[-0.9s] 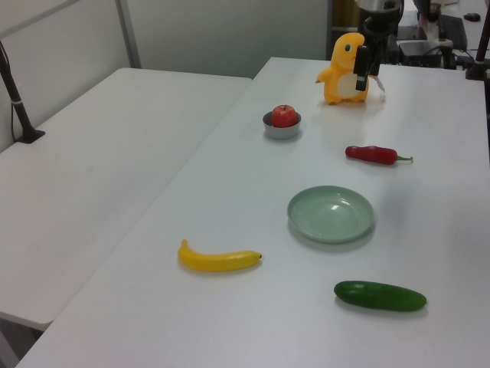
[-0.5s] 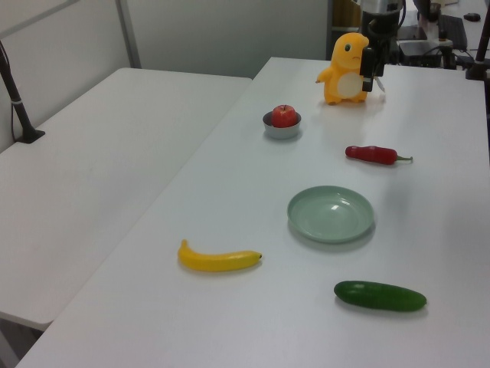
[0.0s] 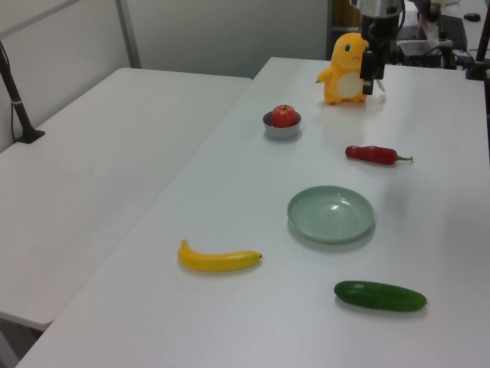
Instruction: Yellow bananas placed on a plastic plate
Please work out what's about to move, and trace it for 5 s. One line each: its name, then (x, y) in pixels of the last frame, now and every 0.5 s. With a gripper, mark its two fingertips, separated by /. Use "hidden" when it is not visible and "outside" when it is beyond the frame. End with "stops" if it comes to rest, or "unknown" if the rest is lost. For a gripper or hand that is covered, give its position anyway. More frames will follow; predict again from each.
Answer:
yellow banana: (218, 260) (218, 260) (218, 260) (218, 260) (218, 260) (218, 260) (221, 253) (221, 232) (234, 194) (288, 182) (328, 194)
gripper: (378, 82)/(368, 96) (343, 106)/(331, 121) (287, 134)/(275, 150) (260, 185)/(247, 207) (244, 224)/(231, 250) (241, 240)/(230, 268) (236, 256)/(231, 271) (233, 251)/(228, 261) (244, 201)/(239, 209) (296, 187)/(290, 195) (341, 199)/(336, 208)

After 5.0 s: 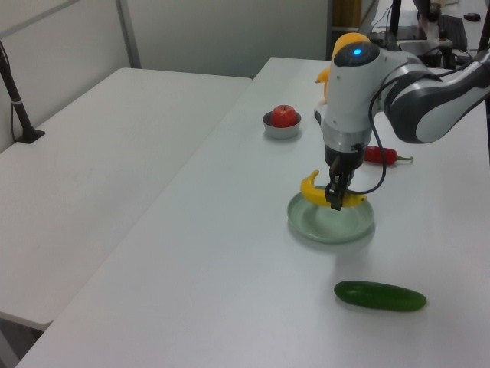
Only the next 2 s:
yellow banana: (329, 195) (329, 216) stops
gripper: (341, 199)/(336, 209) (346, 186)/(332, 212) (352, 157)/(341, 182) (357, 99)/(339, 112) (349, 112)/(332, 125)

